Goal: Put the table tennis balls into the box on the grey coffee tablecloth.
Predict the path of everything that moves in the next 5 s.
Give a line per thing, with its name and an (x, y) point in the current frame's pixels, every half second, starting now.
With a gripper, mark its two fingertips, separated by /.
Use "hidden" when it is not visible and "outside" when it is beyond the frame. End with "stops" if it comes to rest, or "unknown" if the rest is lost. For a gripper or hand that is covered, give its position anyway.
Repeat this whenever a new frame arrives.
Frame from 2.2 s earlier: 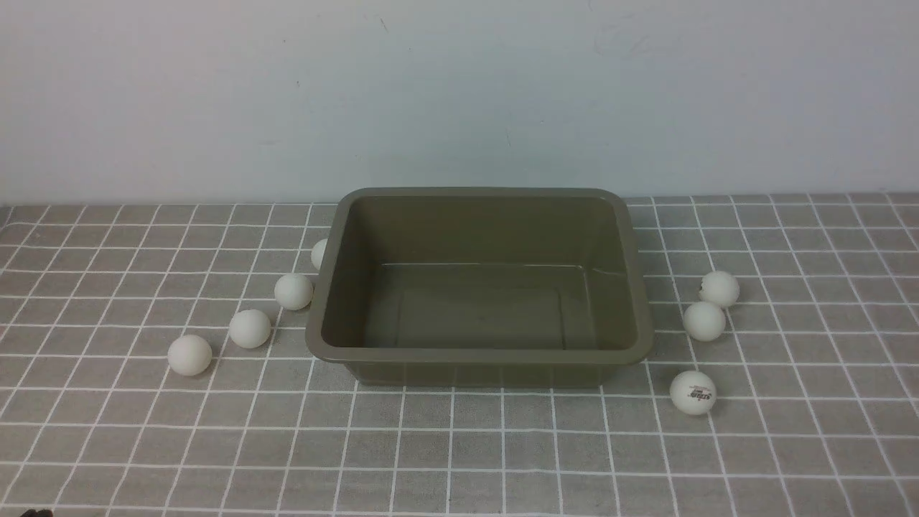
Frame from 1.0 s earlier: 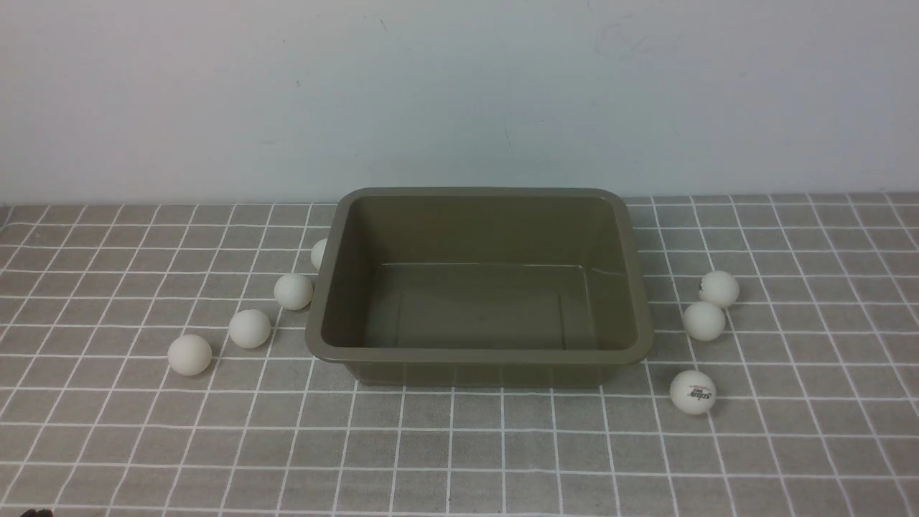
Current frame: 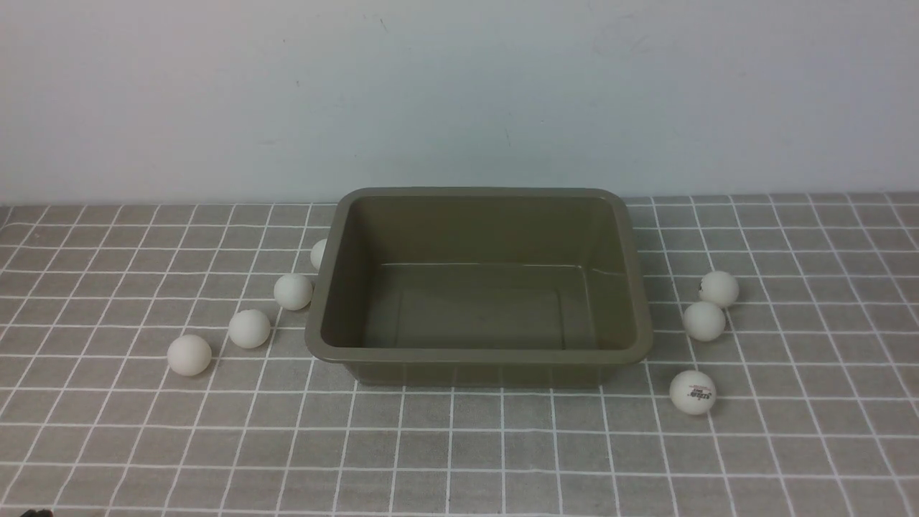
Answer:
white table tennis ball: (189, 355) (189, 355) (189, 355) (189, 355) (189, 355) (189, 355) (189, 355) (169, 333) (304, 332) (423, 347) (442, 353)
white table tennis ball: (694, 392) (694, 392) (694, 392) (710, 379) (671, 316) (568, 265) (507, 298) (471, 268) (452, 262) (441, 264) (445, 267)
robot's left gripper: outside (14, 466)/(14, 466) (72, 358)/(72, 358) (163, 372)/(163, 372) (163, 361)/(163, 361) (158, 337)/(203, 340) (168, 345)/(230, 354) (161, 351)/(198, 358) (352, 226)/(390, 236) (341, 254)/(406, 274) (107, 266)/(107, 266)
robot's right gripper: outside (808, 324)/(812, 323) (686, 354)/(738, 349) (680, 396)/(722, 393) (684, 271)/(724, 271) (552, 236)/(608, 229) (601, 118)/(665, 105) (742, 11)/outside (839, 186)/(912, 180) (710, 264)/(764, 267) (703, 297)/(744, 301)

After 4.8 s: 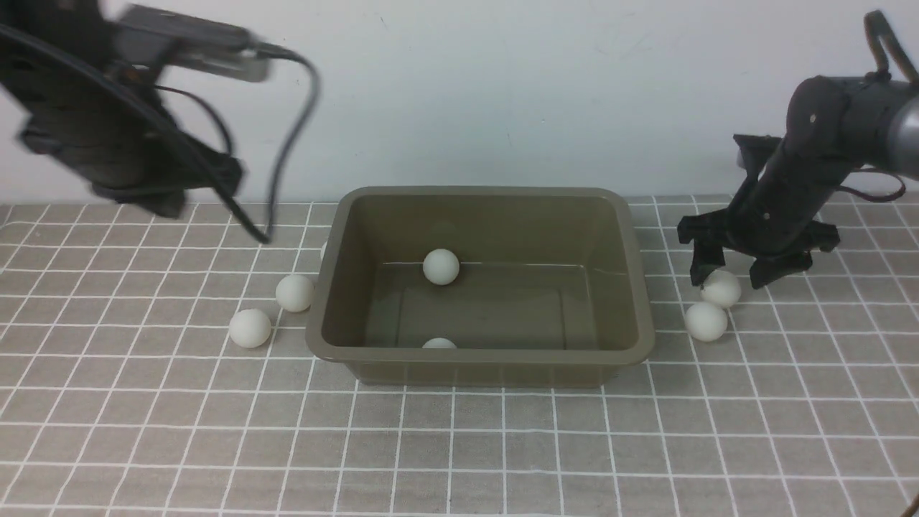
white table tennis ball: (439, 356) (447, 349) (442, 349) (434, 350) (427, 350) (430, 350) (437, 350) (443, 349) (432, 348) (404, 351) (402, 356)
white table tennis ball: (250, 329) (250, 329) (246, 327) hidden hidden hidden hidden (386, 261) stops
white table tennis ball: (293, 292) (293, 292) (293, 292) (293, 292) (293, 292) (293, 292) (293, 292) (293, 292) (293, 292) hidden (424, 253)
white table tennis ball: (441, 267) (451, 267) (461, 269) (459, 269) (457, 270) (468, 269) (483, 268) (497, 267) (531, 262) (521, 268) (504, 270)
white table tennis ball: (719, 289) (729, 244) (600, 200) (553, 255) (505, 311) (481, 318) (464, 313) (446, 308) (453, 312) (437, 323) (428, 327)
white table tennis ball: (704, 320) (704, 320) (704, 320) (704, 320) (704, 320) (665, 321) (616, 323) (568, 324) (531, 304) (479, 283) (437, 282)
robot's left gripper: (182, 207)/(186, 207) (156, 300)/(183, 303) (206, 328)/(259, 339) (231, 336)/(273, 348) (210, 207)/(247, 216) (379, 242)/(434, 266) (190, 199)/(193, 200) (255, 272)/(287, 283) (273, 286)/(318, 304) (264, 245)/(293, 255) (413, 217)/(442, 231)
robot's right gripper: (698, 279)/(749, 282) (705, 253)/(741, 256) (575, 203)/(610, 201) (579, 192)/(644, 181) (775, 236)/(834, 231) (683, 319)/(736, 325) (721, 257)/(759, 263) (567, 237)/(619, 231) (766, 102)/(831, 83) outside outside

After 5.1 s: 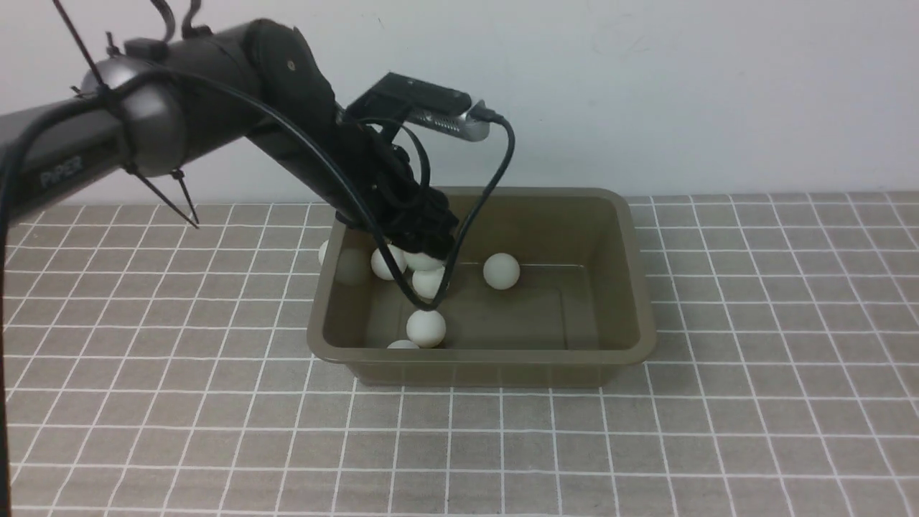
white table tennis ball: (404, 358) (420, 354) (436, 350) (452, 348) (459, 348) (459, 348) (458, 348) (455, 348) stops
white table tennis ball: (388, 261) (393, 260) (398, 259) (404, 258) stops
white table tennis ball: (424, 253) (456, 266) (488, 279) (524, 292) (551, 302) (547, 308) stops
white table tennis ball: (336, 254) hidden hidden hidden hidden hidden (433, 221) (452, 251) (471, 282) (482, 300) (482, 300)
white table tennis ball: (501, 270) (521, 268) (541, 267) (558, 267) (559, 272) stops
white table tennis ball: (427, 327) (453, 325) (480, 323) (507, 324) (525, 331) (522, 333) (510, 332) (503, 331) (497, 331) stops
white table tennis ball: (429, 283) (483, 292) (537, 301) (583, 309) stops
robot's left gripper: (415, 232)/(449, 247) (249, 186)/(252, 186) (299, 246)/(328, 245) (317, 247)/(360, 248) (332, 254)/(359, 256) (303, 148)/(332, 146) (423, 202)/(470, 209) (310, 79)/(310, 79) (25, 262)/(25, 262) outside (25, 441)/(25, 441)

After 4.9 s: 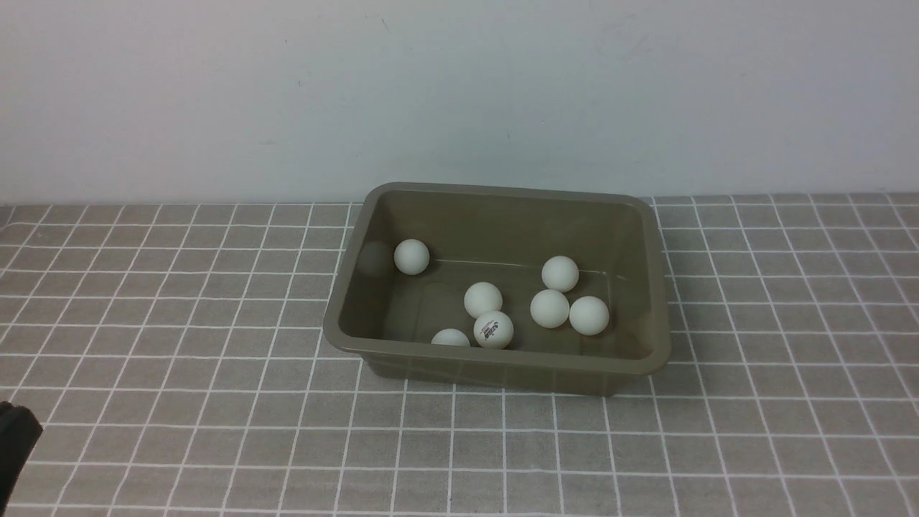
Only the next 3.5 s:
robot's left gripper: (18, 424)/(18, 424) outside stops

